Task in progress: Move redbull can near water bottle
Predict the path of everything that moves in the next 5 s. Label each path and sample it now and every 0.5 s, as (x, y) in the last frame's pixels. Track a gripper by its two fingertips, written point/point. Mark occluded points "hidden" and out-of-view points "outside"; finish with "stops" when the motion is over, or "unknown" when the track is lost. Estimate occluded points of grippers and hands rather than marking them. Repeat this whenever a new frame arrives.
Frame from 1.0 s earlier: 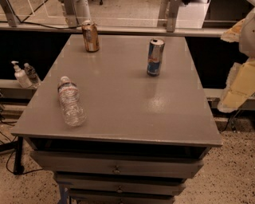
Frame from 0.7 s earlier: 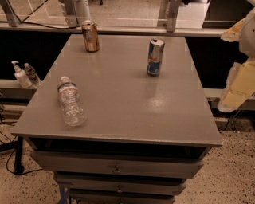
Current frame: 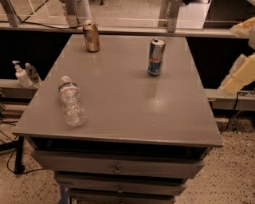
Red Bull can: (156, 57) (156, 57) (156, 57) (156, 57) (155, 57) (153, 57) (153, 57) (154, 53) (153, 49) (141, 49) (120, 53)
robot gripper: (220, 91)/(231, 30) (202, 82)/(220, 35) (181, 78)/(198, 40) (162, 74)/(177, 42) (149, 71)/(163, 43) (142, 68)/(153, 45) (145, 61)/(149, 49) (147, 57)/(151, 44) (145, 52)/(150, 40) (134, 51)/(138, 40) (112, 56)/(116, 44)

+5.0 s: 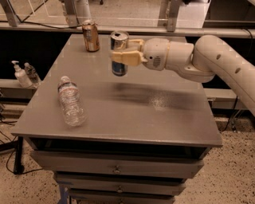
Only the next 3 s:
Red Bull can: (120, 53) (105, 67) (91, 81) (88, 86) stops
robot gripper: (112, 56)/(116, 44) (96, 70)/(102, 58) (81, 84)/(88, 71) (79, 90)/(84, 75) (79, 90)/(84, 75) (80, 95)/(90, 71) (88, 104)/(104, 65)

